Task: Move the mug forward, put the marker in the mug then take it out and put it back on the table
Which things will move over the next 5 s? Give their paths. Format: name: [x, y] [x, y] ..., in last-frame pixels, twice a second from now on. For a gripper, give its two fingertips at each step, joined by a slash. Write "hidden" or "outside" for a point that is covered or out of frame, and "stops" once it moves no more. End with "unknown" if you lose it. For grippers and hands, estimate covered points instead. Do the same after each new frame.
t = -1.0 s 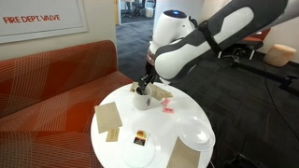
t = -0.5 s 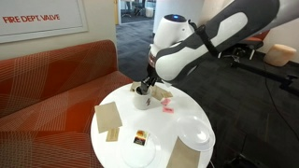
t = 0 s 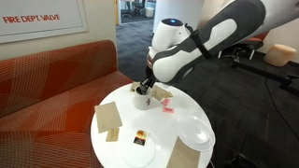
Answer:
black marker: [142, 96] [142, 96] [142, 96] [142, 96] [142, 96] [142, 95] [142, 95] [143, 85] [153, 81] [163, 91] [167, 104]
gripper: [150, 86]/[145, 91] [147, 87]/[141, 91] [144, 88]/[139, 93] [143, 90]/[138, 93] [141, 91]/[139, 93] [141, 91]/[138, 93] [140, 87]/[137, 90] [142, 77]/[139, 80] [150, 70]/[147, 72] [161, 80]/[158, 83] [163, 94]/[160, 97]

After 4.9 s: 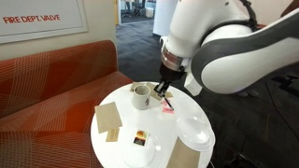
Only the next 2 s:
black marker: [167, 101] [166, 114] [164, 121] stops
gripper: [162, 91]/[160, 95] [163, 109]/[161, 112] [162, 107]/[155, 116] [162, 91]/[150, 105] [166, 80]/[152, 93]

